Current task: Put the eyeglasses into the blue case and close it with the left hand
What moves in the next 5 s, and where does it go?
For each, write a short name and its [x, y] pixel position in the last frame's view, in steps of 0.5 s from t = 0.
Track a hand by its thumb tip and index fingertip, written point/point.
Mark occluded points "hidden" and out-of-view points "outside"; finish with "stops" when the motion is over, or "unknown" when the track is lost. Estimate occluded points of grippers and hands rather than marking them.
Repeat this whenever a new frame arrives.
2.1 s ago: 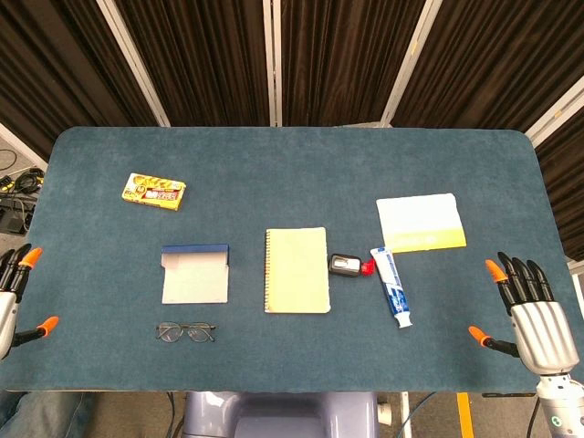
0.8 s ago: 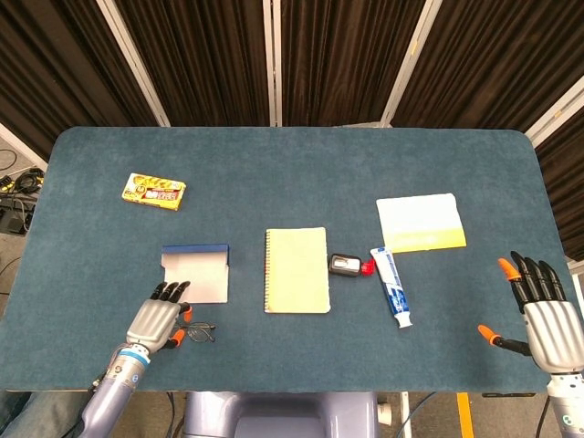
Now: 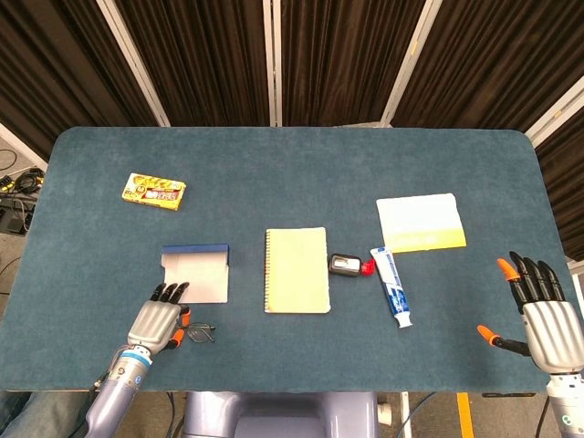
thin-framed eyeglasses: [185, 332] [185, 332] [185, 316] [189, 284] [191, 264] [192, 261] [193, 262] [193, 271] [193, 265] [193, 255] [193, 255]
left robot hand: [182, 331]/[185, 326] [182, 330]/[183, 327] [182, 318]/[183, 315] [185, 287]/[186, 283] [186, 267]/[187, 264] [188, 267]/[189, 259] [189, 276]/[190, 241] [190, 278]/[192, 223] [196, 269]/[199, 215] [197, 257]/[200, 204] [189, 261]/[196, 209]

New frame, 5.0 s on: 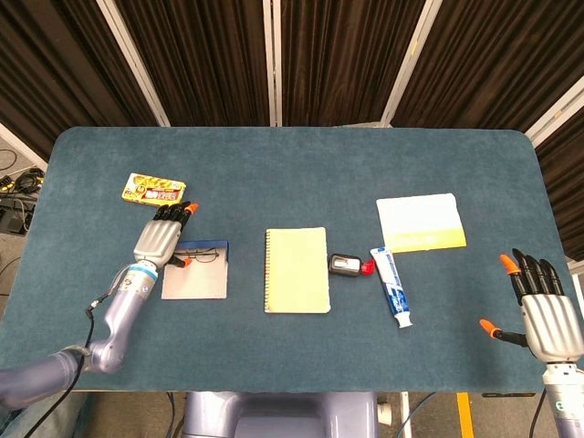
thin-framed eyeglasses: [193, 255] [193, 255] [193, 255] [193, 255] [193, 255] [193, 255] [193, 251] [195, 246] [196, 240] [195, 243] [189, 262]
blue glasses case: [194, 269] [194, 269] [194, 269] [194, 269] [194, 269] [194, 269] [195, 266] [196, 258] [198, 248] [197, 248] [189, 264]
left robot hand: [190, 259]/[197, 205] [181, 287]/[190, 257] [191, 301]/[197, 282] [195, 303]/[201, 285] [194, 301]/[200, 284] [195, 302]/[200, 284] [194, 296]/[199, 281] [191, 286]/[198, 274] [193, 270]/[200, 259] [190, 268]/[194, 262] [171, 279]/[175, 275]

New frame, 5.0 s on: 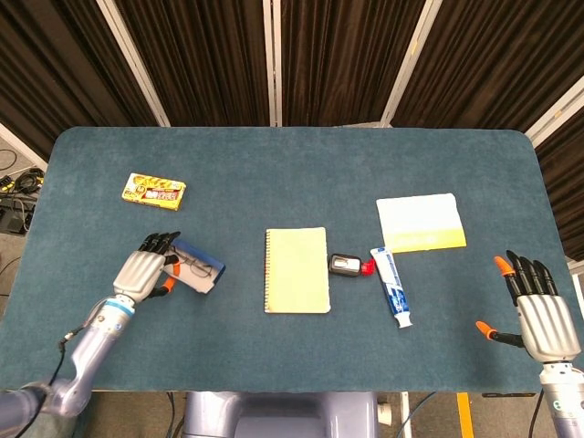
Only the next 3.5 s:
thin-framed eyeglasses: [190, 261] [177, 276] hidden hidden hidden hidden hidden hidden
blue glasses case: [190, 263] [179, 276] stops
left robot hand: [172, 278]/[176, 275] [161, 284]/[166, 279] [176, 278]/[183, 257] [178, 283]/[190, 227] [175, 291]/[195, 243] [176, 287]/[192, 256] [166, 283]/[181, 230] [104, 299]/[102, 236]

